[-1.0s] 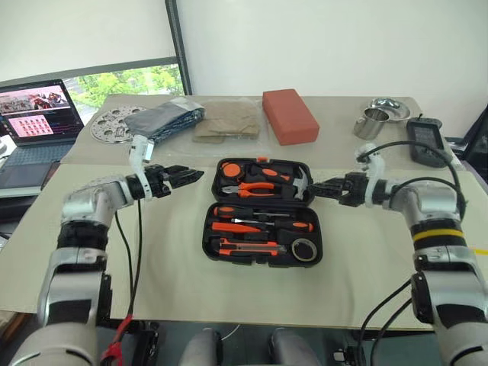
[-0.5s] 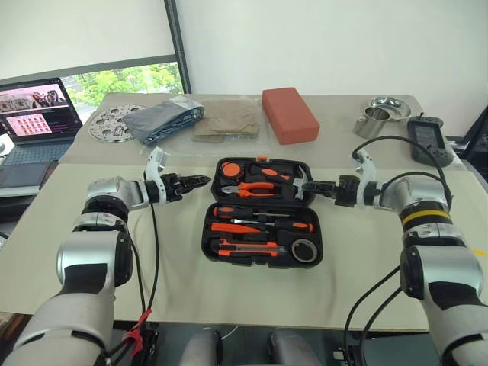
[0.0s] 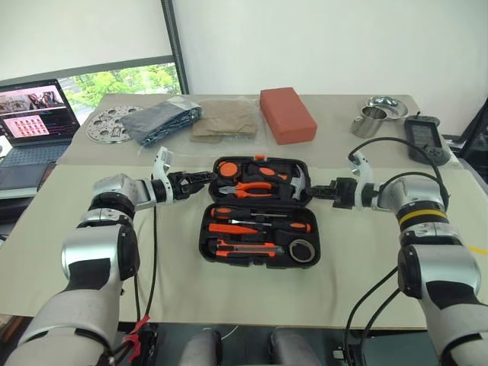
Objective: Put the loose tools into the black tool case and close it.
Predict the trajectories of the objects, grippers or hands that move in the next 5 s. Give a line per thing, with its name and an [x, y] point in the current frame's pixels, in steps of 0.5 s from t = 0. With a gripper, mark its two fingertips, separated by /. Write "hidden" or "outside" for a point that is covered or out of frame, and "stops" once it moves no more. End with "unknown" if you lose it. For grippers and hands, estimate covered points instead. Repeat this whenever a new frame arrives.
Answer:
black tool case: [260, 213] [257, 213] [257, 213] [257, 205] [255, 193] [256, 207] [255, 218] [262, 218] [258, 199] [262, 194] [264, 194]
left gripper: [217, 176]/[206, 184] [216, 180]/[205, 186] [206, 183]/[203, 187] [203, 180]/[201, 184] [199, 170]/[199, 178] [186, 183]/[187, 201] [168, 193]/[172, 220] [181, 130]/[202, 153] [235, 187]/[245, 213] [244, 185]/[255, 209] [247, 185]/[259, 207]
right gripper: [306, 191]/[311, 192] [301, 190]/[307, 191] [300, 188]/[306, 190] [302, 183]/[305, 185] [310, 177]/[307, 182] [325, 194]/[321, 205] [342, 213]/[336, 228] [323, 253]/[320, 269] [299, 213]/[291, 224] [307, 197]/[290, 211] [292, 208]/[271, 220]

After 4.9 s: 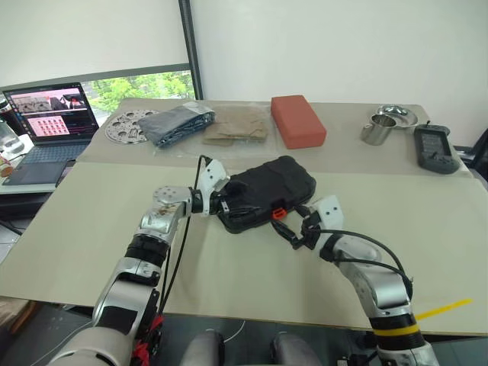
black tool case: [265, 194] [260, 193] [261, 193] [261, 193] [263, 193] [261, 192] [258, 191] [260, 191] [262, 191] [260, 191] [255, 191]
left gripper: [249, 185]/[260, 207] [242, 184]/[255, 206] [243, 184]/[256, 206] [244, 184]/[257, 207] [246, 185]/[259, 208] [245, 187]/[257, 210] [243, 188]/[257, 212] [244, 189]/[257, 213] [247, 188]/[260, 212] [245, 189]/[259, 211] [241, 191]/[256, 212]
right gripper: [294, 207]/[271, 220] [281, 214]/[268, 220] [282, 214]/[269, 220] [283, 214]/[270, 220] [284, 212]/[272, 218] [283, 207]/[269, 215] [281, 202]/[262, 217] [296, 207]/[276, 220] [285, 210]/[280, 213] [279, 206]/[274, 210] [274, 207]/[269, 210]

